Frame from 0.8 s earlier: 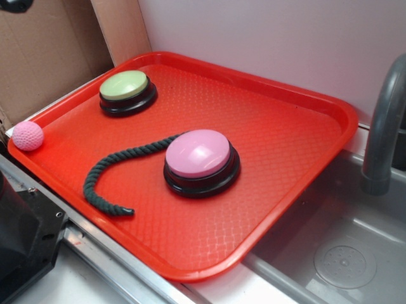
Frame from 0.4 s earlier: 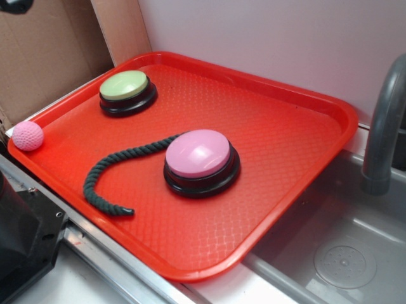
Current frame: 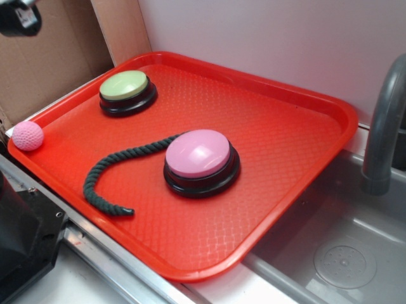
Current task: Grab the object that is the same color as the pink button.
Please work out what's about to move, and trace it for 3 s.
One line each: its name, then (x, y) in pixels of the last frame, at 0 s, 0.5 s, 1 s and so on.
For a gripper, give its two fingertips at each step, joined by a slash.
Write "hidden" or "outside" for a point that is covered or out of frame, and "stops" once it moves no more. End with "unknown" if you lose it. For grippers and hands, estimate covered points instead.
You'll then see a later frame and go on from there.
pink dimpled ball: (28, 136) (28, 136) (28, 136) (28, 135) (26, 134) (30, 105) (59, 58)
robot's right gripper: outside/(18, 20) outside/(33, 70) outside/(43, 103) (2, 127)/(50, 125) (8, 126)/(42, 125) (10, 100)/(39, 100) (51, 43)/(79, 42)

